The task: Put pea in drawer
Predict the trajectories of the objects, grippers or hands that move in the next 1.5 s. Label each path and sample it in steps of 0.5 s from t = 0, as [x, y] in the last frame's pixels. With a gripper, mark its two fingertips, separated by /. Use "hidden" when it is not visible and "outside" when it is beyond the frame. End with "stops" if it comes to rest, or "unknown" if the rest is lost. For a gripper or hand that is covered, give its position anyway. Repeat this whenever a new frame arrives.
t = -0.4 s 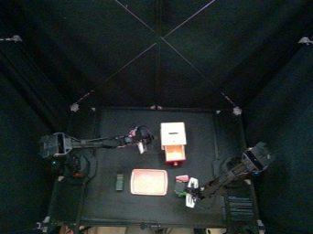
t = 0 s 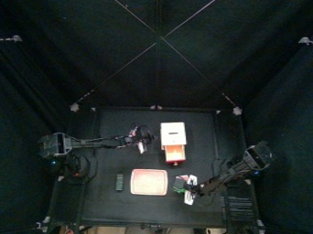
green pea pod: [179, 190] [174, 177] [175, 167] [176, 157]
left gripper: [156, 139]/[156, 137] [156, 139]/[156, 137] [156, 142]/[156, 140] [156, 145]/[156, 143]
right gripper: [177, 192]/[178, 188] [172, 180]/[175, 174] [174, 170]/[176, 165] [175, 160]/[178, 155]

